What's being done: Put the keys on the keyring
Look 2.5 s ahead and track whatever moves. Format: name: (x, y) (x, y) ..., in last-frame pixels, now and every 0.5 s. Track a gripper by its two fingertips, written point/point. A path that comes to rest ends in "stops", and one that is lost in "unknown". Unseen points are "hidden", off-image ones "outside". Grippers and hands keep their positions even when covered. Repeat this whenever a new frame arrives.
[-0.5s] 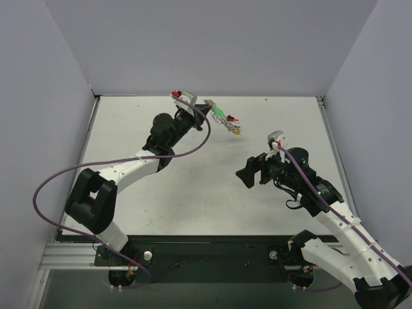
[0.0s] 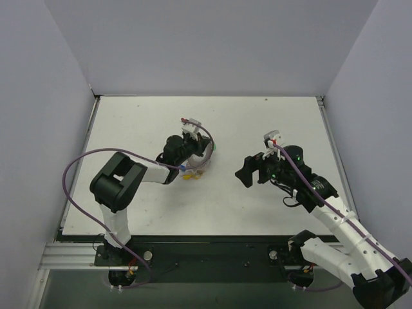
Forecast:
metal ring with colored keys: (199, 161) (209, 146) (224, 125) (219, 149) (214, 157) (214, 157)
robot's left gripper: (210, 139)/(210, 139) (214, 124)/(214, 124) (213, 124)/(213, 124) (214, 160)/(214, 160) (209, 179)/(223, 188) (188, 160)/(205, 165)
robot's right gripper: (236, 173)/(254, 163) (235, 173)/(254, 164) (236, 175)/(255, 166) (236, 179)/(253, 170) (236, 181)/(254, 171) (236, 173)/(256, 166)

